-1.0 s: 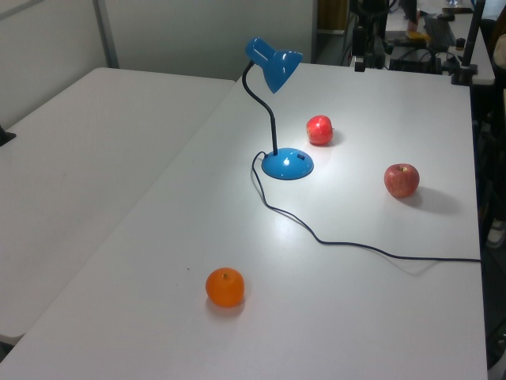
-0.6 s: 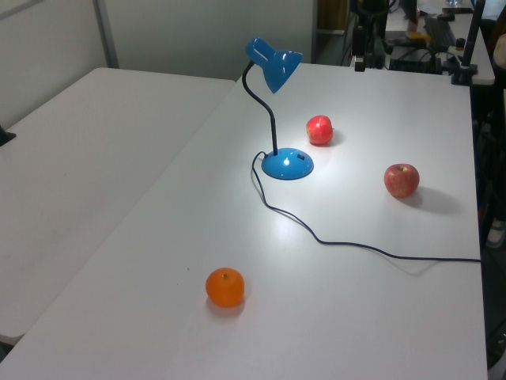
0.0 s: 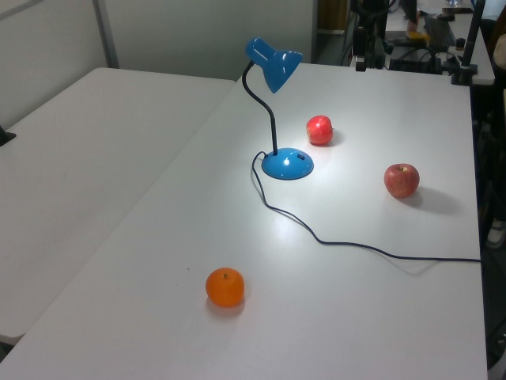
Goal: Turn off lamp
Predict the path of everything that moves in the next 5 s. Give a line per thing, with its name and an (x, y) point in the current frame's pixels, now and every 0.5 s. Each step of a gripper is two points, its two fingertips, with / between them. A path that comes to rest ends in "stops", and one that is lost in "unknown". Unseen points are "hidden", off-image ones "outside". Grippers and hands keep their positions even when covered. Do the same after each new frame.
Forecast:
gripper: (369, 52)/(360, 69) (366, 64)/(364, 67) (365, 66)/(365, 66) (356, 86)/(356, 86) (345, 132)/(345, 133) (330, 158)/(330, 158) (313, 160)/(313, 160) (304, 152)/(304, 152) (299, 155)/(299, 155) stops

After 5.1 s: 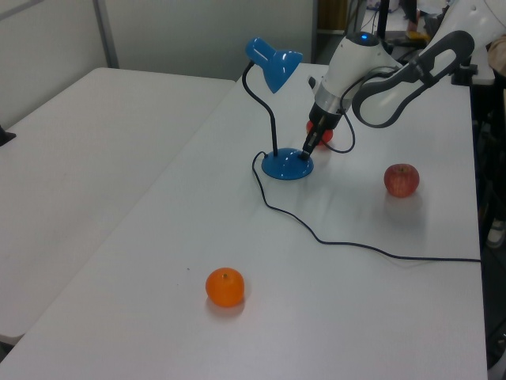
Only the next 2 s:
gripper: (304, 158)/(304, 158) (317, 167)/(317, 167) (334, 149)/(334, 149) (352, 98)/(352, 98) (359, 69)/(355, 75)

